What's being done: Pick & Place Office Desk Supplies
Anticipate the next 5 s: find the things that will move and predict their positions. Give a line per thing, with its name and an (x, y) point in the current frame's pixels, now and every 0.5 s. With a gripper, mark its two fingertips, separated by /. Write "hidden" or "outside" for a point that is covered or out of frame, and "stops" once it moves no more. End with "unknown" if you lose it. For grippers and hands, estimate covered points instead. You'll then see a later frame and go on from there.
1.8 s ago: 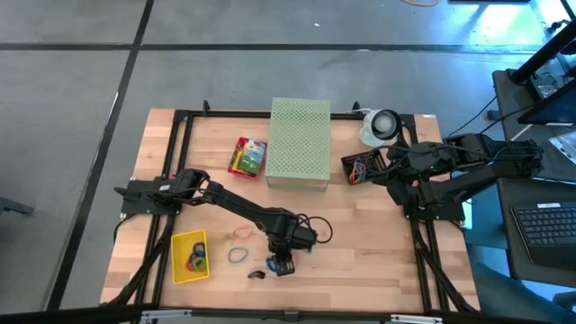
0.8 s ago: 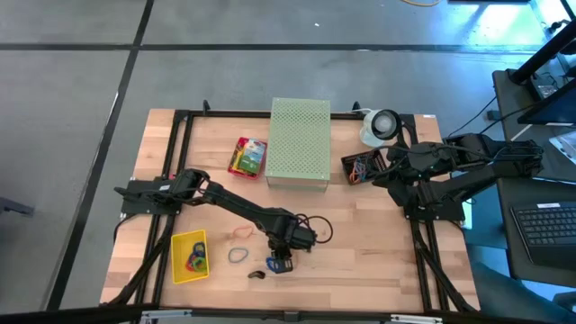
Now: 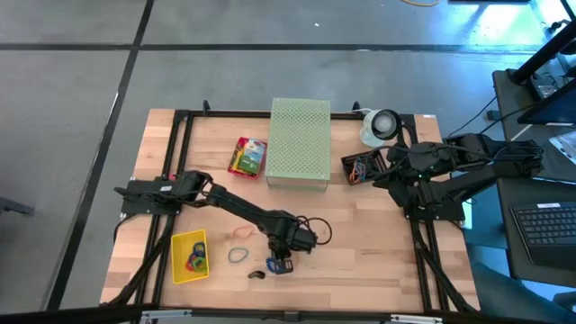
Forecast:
black hair clip: hidden hidden hidden hidden hidden (258, 236) (294, 205) (329, 175) (328, 178) stops
robot's left gripper: (278, 254)/(278, 257) (275, 254)/(275, 254) (271, 249)/(271, 249) (271, 246)/(271, 246) (261, 247)/(261, 247) (249, 239)/(249, 239) (292, 215)/(292, 215) (324, 181)/(324, 181) (329, 184)/(329, 184) (328, 187)/(328, 187) (324, 190)/(324, 191)
robot's right gripper: (373, 186)/(374, 181) (373, 187)/(374, 183) (373, 187)/(374, 183) (373, 187)/(374, 183) (372, 187)/(374, 183) (371, 189)/(372, 185) (358, 181)/(358, 177) (337, 187)/(338, 180) (328, 179)/(332, 171) (325, 175)/(325, 174) (326, 178)/(326, 178)

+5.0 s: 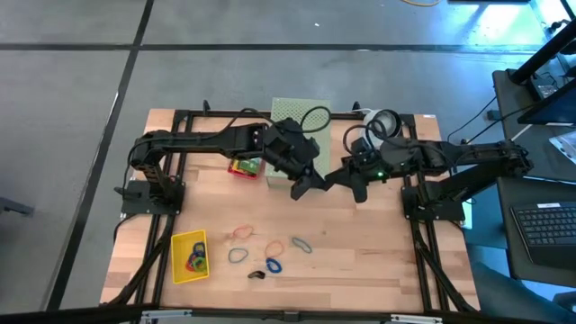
black hair clip: (328, 183) (340, 183) hidden hidden hidden hidden hidden hidden hidden hidden hidden
robot's left gripper: (324, 190)/(324, 191) (311, 196)/(312, 201) (296, 207)/(296, 214) (295, 219)/(295, 225) (296, 227)/(296, 233) (289, 240)/(289, 246) (284, 252)/(282, 257) (269, 255)/(266, 260) (274, 261)/(270, 267) (277, 266)/(274, 271) (277, 268)/(274, 274)
robot's right gripper: (326, 178)/(326, 178) (336, 178)/(336, 178) (353, 172)/(353, 172) (359, 163)/(359, 163) (357, 166)/(358, 166) (354, 173)/(360, 170) (357, 168)/(366, 162) (355, 161)/(363, 156) (345, 154)/(352, 148) (346, 159)/(353, 152) (346, 162)/(353, 155)

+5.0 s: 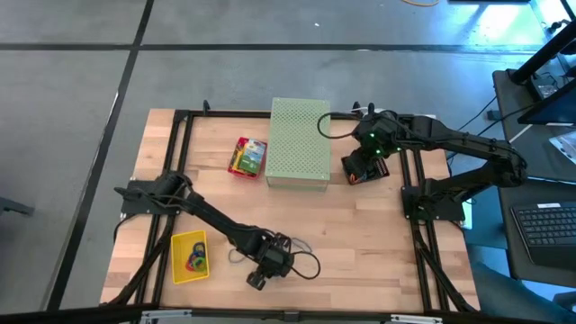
blue hair tie: hidden hidden hidden (265, 243) hidden hidden hidden hidden hidden (190, 272) (190, 272)
robot's left gripper: (277, 268)/(274, 274) (277, 270)/(277, 270) (284, 259)/(284, 259) (266, 241)/(266, 241) (207, 265)/(207, 265) (195, 260)/(195, 260) (196, 259)/(196, 259) (187, 259)/(190, 267) (207, 249)/(211, 257) (237, 250)/(239, 259) (249, 268)/(249, 276)

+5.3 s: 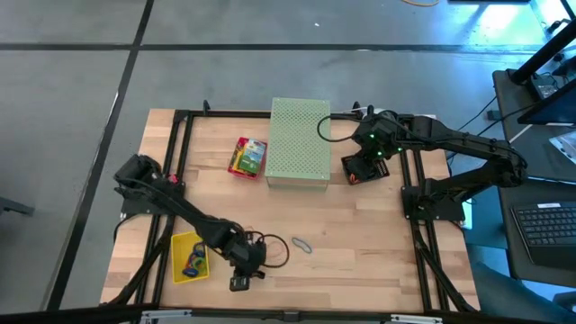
black hair clip: (256, 274) hidden hidden hidden (278, 250) (312, 199) (317, 187) (316, 187) (316, 189) (322, 188) hidden
robot's left gripper: (251, 268)/(250, 276) (259, 269)/(258, 278) (255, 274)/(254, 283) (251, 278)/(251, 278) (276, 256)/(276, 256) (312, 202)/(312, 202) (321, 186)/(321, 186) (322, 187)/(322, 187) (321, 191)/(321, 191) (318, 195)/(318, 197) (314, 203)/(312, 206)
robot's right gripper: (348, 166)/(354, 158) (348, 168)/(354, 160) (348, 171)/(354, 164) (348, 175)/(353, 167) (349, 169)/(353, 162) (349, 175)/(350, 170) (329, 187)/(331, 181) (319, 186)/(322, 179) (318, 184)/(319, 183) (322, 181)/(322, 181) (342, 169)/(342, 169)

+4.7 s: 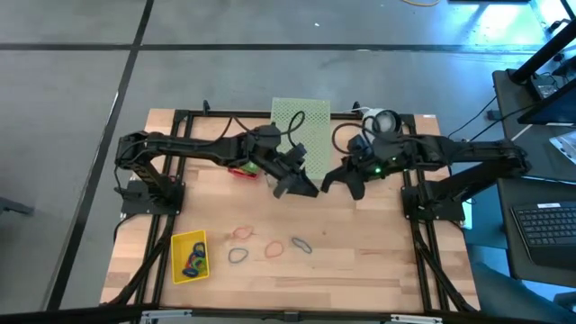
robot's left gripper: (317, 195)/(316, 198) (303, 211)/(302, 214) (262, 208)/(263, 213) (262, 211)/(263, 215) (261, 214)/(262, 218) (261, 214)/(262, 218) (261, 216)/(262, 220) (267, 228)/(267, 232) (275, 236)/(274, 241) (275, 240)/(274, 247) (275, 240)/(274, 247)
robot's right gripper: (327, 176)/(327, 176) (351, 166)/(351, 166) (360, 159)/(360, 159) (361, 160)/(362, 160) (362, 160)/(363, 160) (360, 166)/(368, 161) (360, 167)/(369, 162) (359, 171)/(366, 167) (359, 156)/(365, 153) (360, 160)/(365, 156) (360, 162)/(364, 158)

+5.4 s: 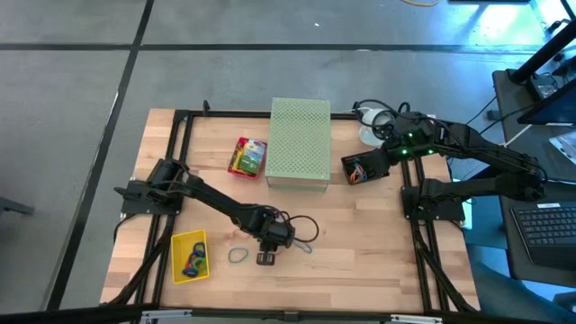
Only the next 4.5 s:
pink rubber band: (274, 249) (274, 249) hidden (287, 184) (294, 174) (297, 171) (298, 172) (299, 173) (305, 172) (333, 173)
robot's left gripper: (274, 241)/(273, 247) (274, 243)/(274, 243) (280, 230)/(280, 230) (284, 188)/(284, 188) (293, 166)/(293, 166) (296, 165)/(296, 165) (298, 166)/(298, 166) (300, 168)/(300, 168) (303, 170)/(304, 171) (296, 178)/(295, 183)
robot's right gripper: (359, 163)/(364, 159) (359, 163)/(364, 160) (356, 167)/(360, 163) (342, 164)/(342, 160) (313, 178)/(316, 173) (302, 177)/(306, 172) (299, 173)/(304, 168) (300, 168)/(301, 168) (299, 172)/(300, 172) (330, 166)/(330, 166)

